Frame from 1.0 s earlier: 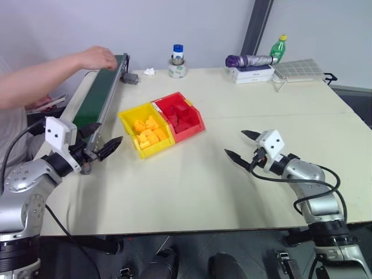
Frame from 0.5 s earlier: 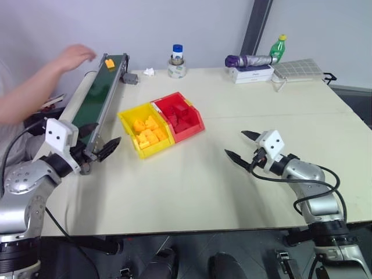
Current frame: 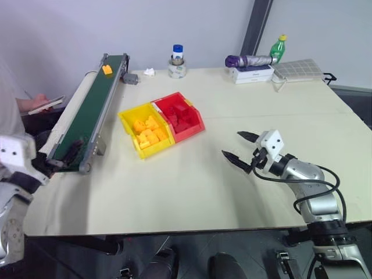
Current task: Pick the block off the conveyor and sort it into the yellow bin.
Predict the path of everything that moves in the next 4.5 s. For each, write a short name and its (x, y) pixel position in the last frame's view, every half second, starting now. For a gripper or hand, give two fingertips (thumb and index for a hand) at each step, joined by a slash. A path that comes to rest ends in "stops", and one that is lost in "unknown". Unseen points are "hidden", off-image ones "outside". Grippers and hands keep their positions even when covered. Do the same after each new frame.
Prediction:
yellow toy block: (107, 70) (106, 76) (99, 84) (96, 92) (91, 102) (85, 112) (92, 115) (120, 102) (139, 127) (136, 127)
left gripper: (51, 130)/(82, 140) (8, 162)/(44, 159) (23, 155)/(58, 152) (29, 149)/(62, 148) (40, 122)/(71, 121) (58, 116)/(84, 115) (83, 115)/(104, 115) (112, 101)/(128, 99) (122, 105)/(148, 105) (113, 124)/(135, 136)
right gripper: (237, 132)/(221, 150) (230, 134)/(219, 155) (229, 135)/(218, 156) (228, 137)/(217, 159) (227, 136)/(215, 159) (227, 137)/(215, 159) (228, 136)/(216, 159) stops
hand on the left: (45, 96)/(50, 107) (44, 96)/(50, 109) (40, 99)/(58, 102) (42, 95)/(58, 102) (43, 95)/(48, 108) outside (43, 96)/(47, 107) (46, 96)/(51, 109) (42, 98)/(49, 110) (38, 100)/(44, 112)
hand on the right: outside (42, 139)/(45, 144) (38, 141)/(42, 145) (42, 135)/(48, 136) outside outside (40, 136)/(47, 136) (43, 134)/(50, 134) (41, 135)/(49, 134) (37, 139)/(44, 139)

